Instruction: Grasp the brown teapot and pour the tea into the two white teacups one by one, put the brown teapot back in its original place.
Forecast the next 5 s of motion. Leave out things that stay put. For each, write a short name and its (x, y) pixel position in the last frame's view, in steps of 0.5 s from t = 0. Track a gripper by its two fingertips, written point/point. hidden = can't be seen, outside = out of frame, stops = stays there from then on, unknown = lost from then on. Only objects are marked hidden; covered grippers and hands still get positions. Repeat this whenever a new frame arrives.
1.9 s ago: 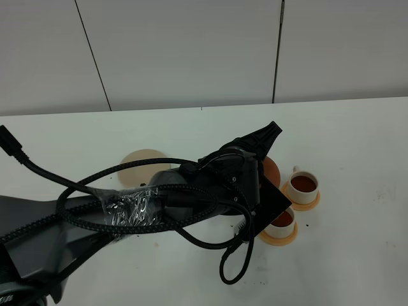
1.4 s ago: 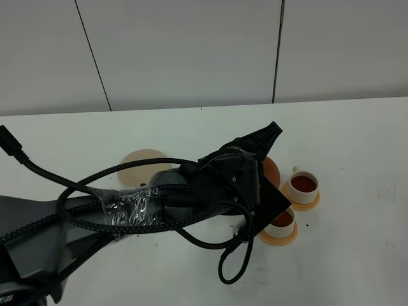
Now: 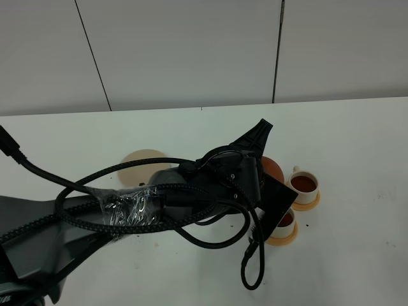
brown teapot: (261, 179) (244, 191) (228, 202) (221, 208) (208, 191) (173, 168) (139, 155) (133, 157) (137, 162) stops
black robot gripper: (235, 173)/(237, 181) (218, 185)/(219, 193) (200, 198)/(201, 206) (194, 205)/(195, 212) (181, 194)/(184, 201) (148, 183)/(155, 187) (119, 178)/(127, 181) (116, 180)/(124, 182) (120, 184)/(128, 187) stops

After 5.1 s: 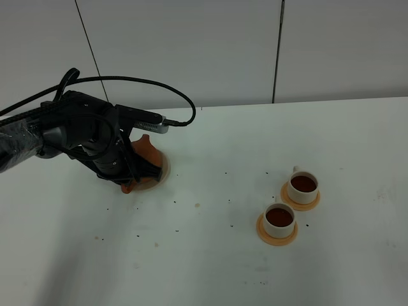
black robot gripper: (122, 184)/(130, 187) (112, 184)/(133, 187) (86, 186)/(108, 190) (30, 236)/(50, 240) outside outside outside outside outside outside outside

